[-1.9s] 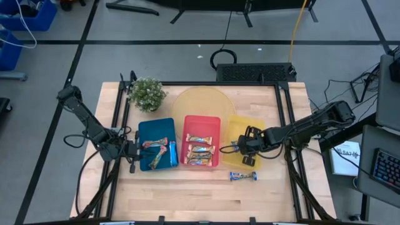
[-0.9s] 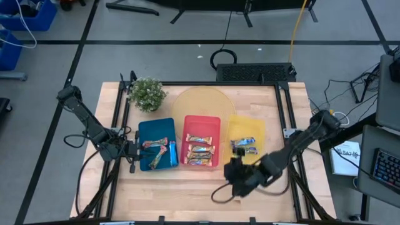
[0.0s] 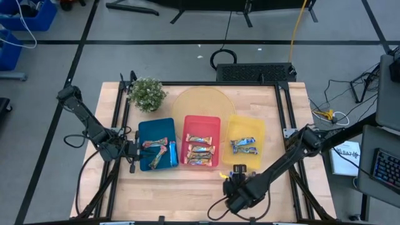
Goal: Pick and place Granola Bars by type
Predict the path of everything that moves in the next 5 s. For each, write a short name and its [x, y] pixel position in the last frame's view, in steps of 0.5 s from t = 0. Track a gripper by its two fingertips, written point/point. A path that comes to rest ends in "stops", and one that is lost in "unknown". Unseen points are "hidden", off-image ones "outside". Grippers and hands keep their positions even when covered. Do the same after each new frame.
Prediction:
blue-wrapped granola bar: [243, 176] [243, 176] hidden hidden hidden [238, 147] hidden hidden [245, 153] stops
robot's left gripper: [156, 153]/[155, 155] [156, 153]/[155, 155] [156, 153]/[155, 155] [156, 153]/[155, 155] [156, 153]/[155, 155] [156, 153]/[155, 155] [156, 153]/[155, 155] [156, 153]/[156, 155] [156, 146]/[156, 148] [154, 141]/[154, 141] [150, 132]/[150, 132]
robot's right gripper: [235, 187]/[235, 180] [237, 184]/[237, 177] [243, 181]/[243, 174] [242, 185]/[242, 180] [235, 186]/[234, 184] [233, 151]/[233, 149] [244, 145]/[244, 143] [243, 149]/[244, 145] [241, 149]/[242, 143] [239, 146]/[239, 144] [240, 136]/[240, 136]

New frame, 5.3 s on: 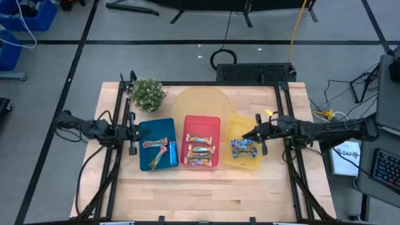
robot's right gripper: [242, 136]/[242, 136] [246, 133]/[246, 133] [249, 135]/[249, 135] [253, 136]/[253, 136] stops

